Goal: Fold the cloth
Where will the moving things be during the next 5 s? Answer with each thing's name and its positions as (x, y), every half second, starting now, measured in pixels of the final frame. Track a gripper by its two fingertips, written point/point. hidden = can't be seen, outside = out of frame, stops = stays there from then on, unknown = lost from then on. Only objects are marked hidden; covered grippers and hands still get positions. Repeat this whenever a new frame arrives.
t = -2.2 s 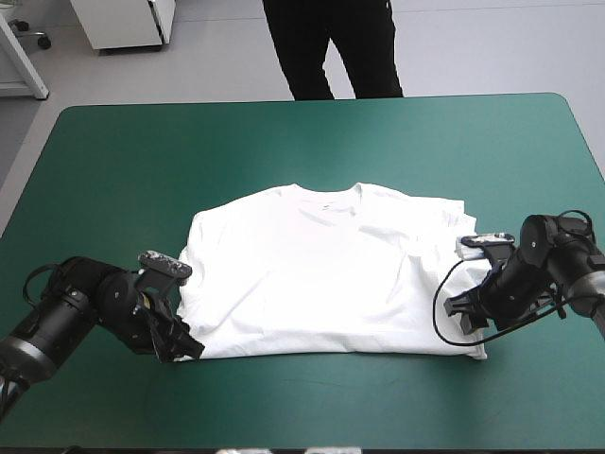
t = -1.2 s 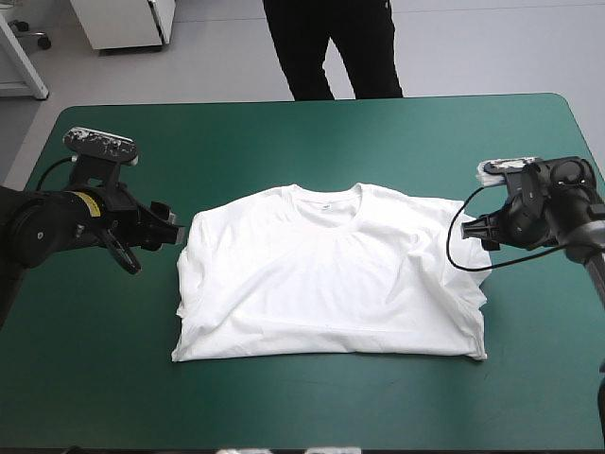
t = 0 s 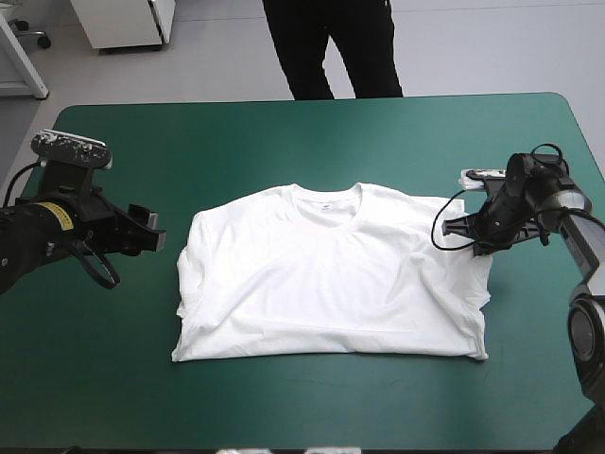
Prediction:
left gripper: (162, 242)/(154, 222) (161, 244)/(155, 223) (160, 245)/(154, 225) (181, 321)/(172, 303) (191, 354)/(183, 335) (196, 350)/(189, 334) (196, 345)/(192, 336) (196, 344)/(194, 340) (195, 344)/(193, 340) (192, 344)/(191, 340) (191, 333)/(189, 329)
right gripper: (475, 253)/(476, 250) (419, 253)/(422, 248) (423, 227)/(432, 216) (464, 252)/(477, 230) (475, 280)/(490, 258) (473, 299)/(488, 276) (464, 337)/(477, 315) (457, 357)/(466, 336) (457, 353)/(462, 336) (463, 345)/(465, 338) (465, 326)/(467, 321)

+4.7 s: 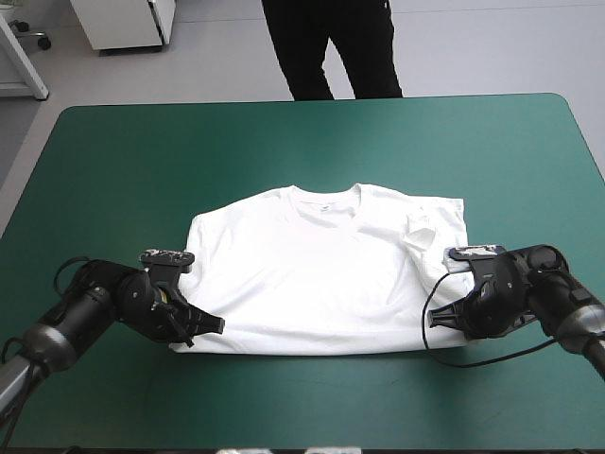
white t-shirt: (325, 273) (325, 277) (323, 238) stops
left gripper: (190, 340)/(188, 336) (192, 324)/(190, 319) (200, 236)/(198, 231) (206, 227)/(201, 217) (212, 218)/(204, 203) (233, 217)/(224, 199) (278, 227)/(270, 214) (312, 241)/(306, 233) (323, 252)/(319, 247) (322, 249)/(318, 245) (319, 246)/(316, 242)
right gripper: (466, 338)/(468, 333) (464, 313)/(465, 308) (451, 227)/(453, 222) (452, 217)/(457, 208) (452, 208)/(461, 193) (459, 201)/(468, 183) (473, 198)/(480, 179) (477, 201)/(483, 181) (466, 213)/(473, 193) (454, 230)/(463, 209) (440, 237)/(446, 224)

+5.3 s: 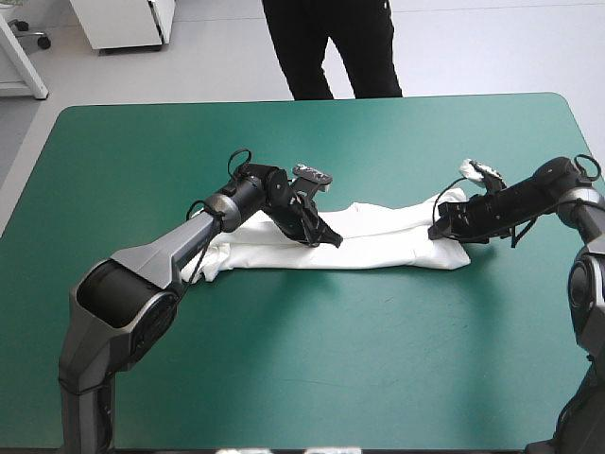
white t-shirt: (322, 238) (321, 232) (320, 225) (303, 221) (273, 229) (259, 236) (257, 239) (258, 239) (260, 239) (295, 233) (441, 248)
left gripper: (318, 246)/(314, 242) (315, 245)/(311, 241) (312, 243)/(308, 240) (261, 220)/(255, 213) (219, 215)/(211, 205) (199, 221)/(191, 210) (179, 224)/(172, 212) (174, 225)/(167, 213) (173, 224)/(166, 212) (173, 224)/(165, 212) (178, 227)/(171, 215)
right gripper: (431, 236)/(435, 230) (430, 214)/(433, 208) (428, 192)/(431, 187) (373, 182)/(376, 177) (285, 202)/(287, 196) (271, 210)/(273, 201) (307, 200)/(306, 186) (318, 210)/(317, 198) (323, 226)/(321, 219) (359, 232)/(358, 227) (511, 275)/(510, 270)

